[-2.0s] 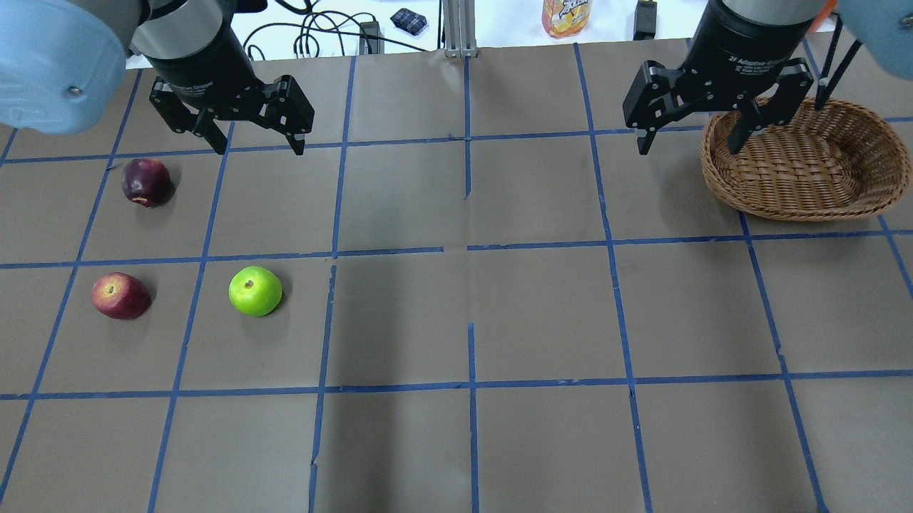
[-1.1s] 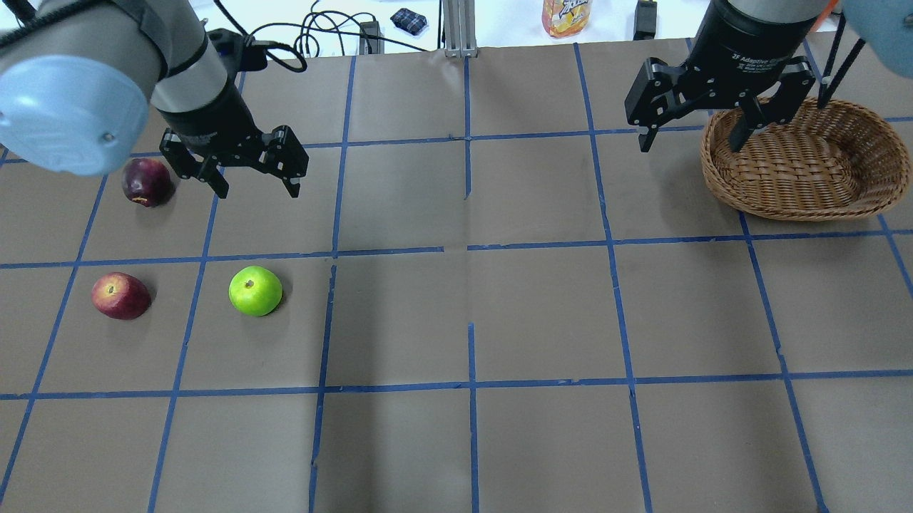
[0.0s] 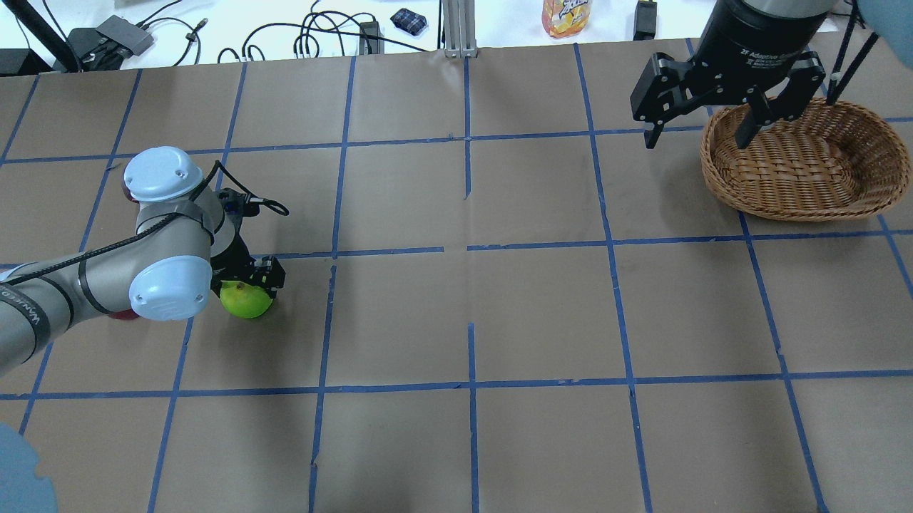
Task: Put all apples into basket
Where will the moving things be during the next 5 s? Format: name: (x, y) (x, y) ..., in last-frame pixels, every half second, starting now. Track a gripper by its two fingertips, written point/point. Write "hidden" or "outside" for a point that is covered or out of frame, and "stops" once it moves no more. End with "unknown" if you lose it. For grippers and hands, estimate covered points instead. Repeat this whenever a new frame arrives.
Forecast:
green apple: (248, 294) (297, 259) (364, 243) (441, 237) (460, 230) stops
robot's left gripper: (227, 293)/(273, 294) (262, 266)/(307, 260) (373, 241)/(417, 228) (437, 243)/(479, 228) (420, 225)/(469, 211) (305, 201)/(359, 198) (180, 211)/(234, 220) (93, 244)/(140, 259) (89, 274)/(135, 287) (107, 286)/(150, 298) (115, 290)/(152, 299)
robot's right gripper: (651, 142)/(734, 143) (648, 137)/(731, 137) (647, 139)/(730, 139) (646, 140)/(728, 141) (646, 143)/(728, 143) (623, 148)/(699, 152) (531, 160)/(596, 165) (467, 181)/(523, 190) (443, 206)/(494, 215) (437, 221)/(487, 229) (436, 229)/(485, 236)

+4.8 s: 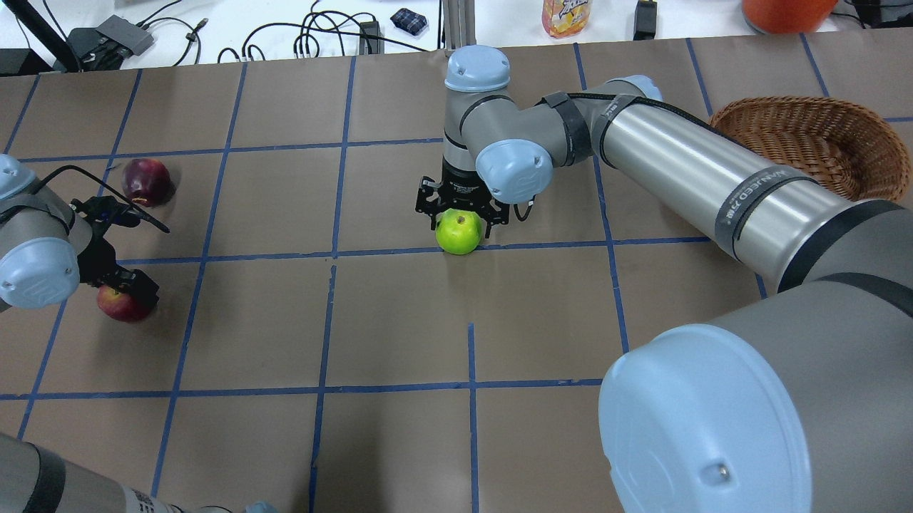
green apple: (459, 229) (458, 224) (526, 182) (666, 147) (792, 135) (836, 144) (847, 160) (850, 165) (850, 165) hidden (850, 165)
red apple: (126, 298) (139, 280) (239, 248) (358, 232) (437, 235) (454, 245) stops
robot's left gripper: (112, 290)/(154, 301) (123, 280)/(160, 286) (208, 247)/(251, 244) (343, 230)/(383, 218) (427, 245)/(466, 233) (432, 245)/(475, 229) (389, 203)/(438, 185) (251, 183)/(304, 180) (138, 167)/(189, 177) (105, 155)/(152, 165) (114, 173)/(158, 182)
robot's right gripper: (436, 227)/(485, 234) (437, 225)/(480, 232) (468, 189)/(512, 197) (648, 134)/(697, 144) (788, 132)/(841, 136) (819, 152)/(868, 152) (831, 162)/(888, 162) (798, 131)/(858, 132) (629, 121)/(686, 129) (504, 164)/(556, 181) (449, 203)/(497, 219)

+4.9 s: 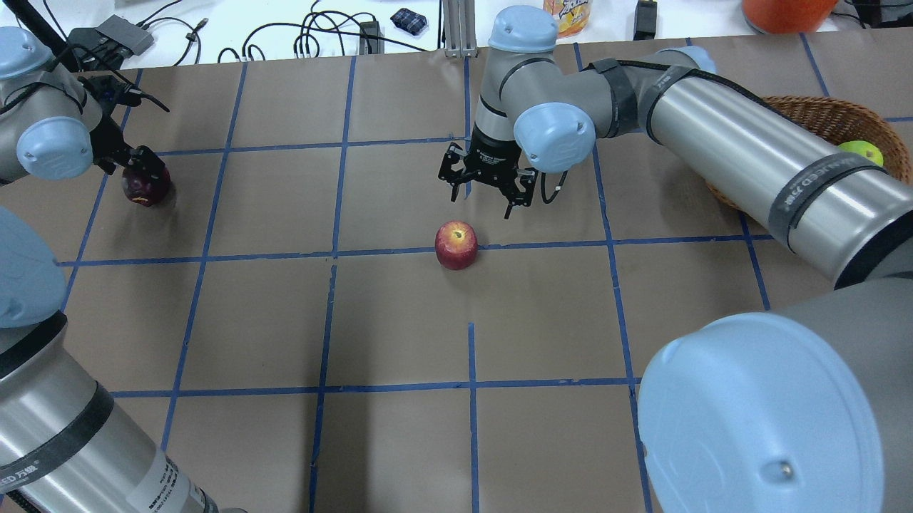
red apple: (456, 245) (456, 245) (456, 245) (512, 222) (615, 178) (717, 135) (778, 133) (806, 144) (807, 158) stops
dark purple-red apple: (147, 181) (139, 184) (177, 181) (252, 191) (353, 213) (454, 234) (476, 240) stops
robot's left gripper: (114, 170)/(158, 180) (119, 181)/(158, 190) (145, 179)/(182, 185) (225, 201)/(265, 197) (358, 228)/(398, 213) (447, 250)/(487, 233) (445, 254)/(493, 236) (411, 232)/(466, 217) (328, 194)/(396, 192) (247, 197)/(317, 202) (236, 202)/(306, 207)
robot's right gripper: (455, 200)/(503, 216) (437, 224)/(485, 238) (434, 242)/(479, 255) (446, 222)/(485, 234) (549, 146)/(589, 163) (707, 126)/(753, 135) (776, 135)/(822, 138) (778, 158)/(822, 159) (783, 165)/(833, 168) (763, 146)/(820, 149) (638, 141)/(695, 140)

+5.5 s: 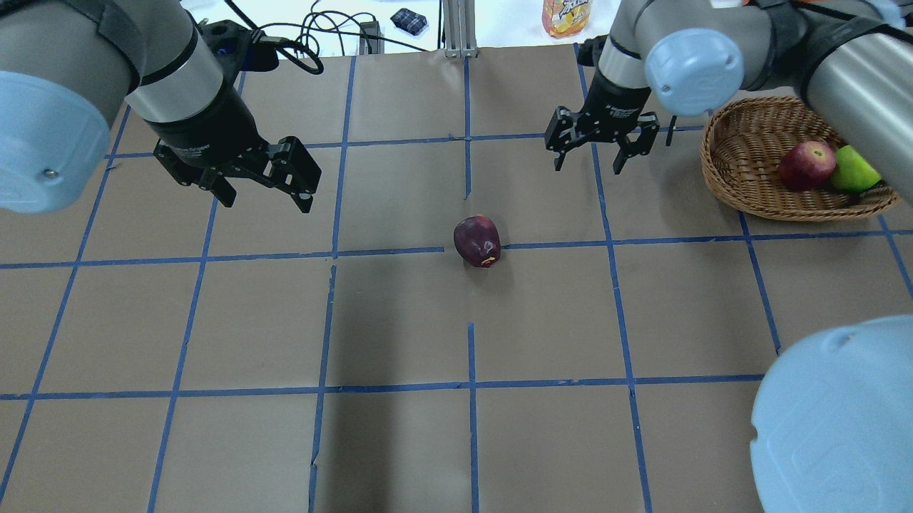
dark purple-red apple: (478, 241) (478, 241) (478, 241) (478, 241) (479, 241) (483, 237) (512, 198) (685, 140) (757, 141) (756, 160) (753, 175)
robot's left gripper: (237, 202)/(307, 207) (230, 192)/(302, 192) (225, 184)/(298, 179) stops
robot's right gripper: (536, 184)/(590, 185) (483, 221)/(536, 216) (453, 224)/(501, 215) (456, 236)/(504, 228) (456, 243)/(503, 234) (456, 242)/(498, 235) (485, 199)/(526, 195) (673, 131)/(718, 138) (733, 137)/(779, 141) (730, 153)/(775, 153) (731, 157)/(786, 157)

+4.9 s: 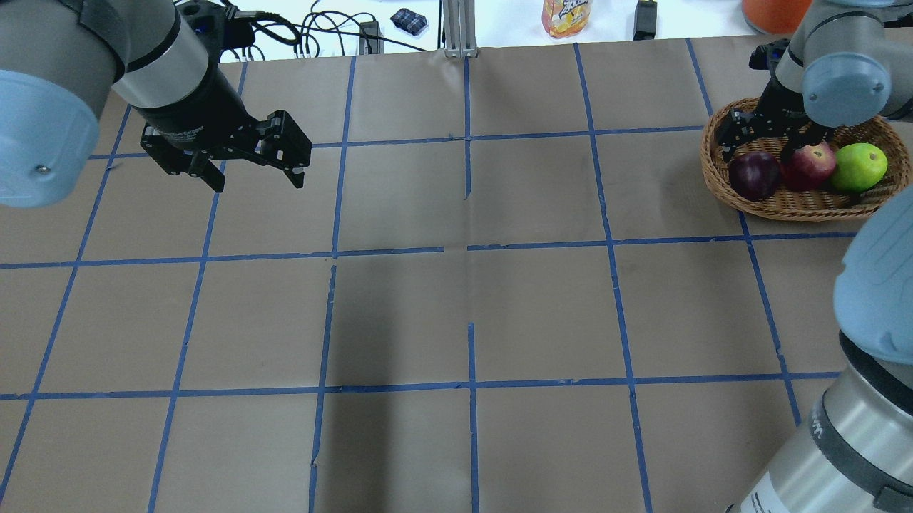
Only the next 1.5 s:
robot's right gripper: (730, 157)/(783, 158) (743, 147)/(805, 148) (716, 157)/(787, 162) (644, 168)/(719, 172)

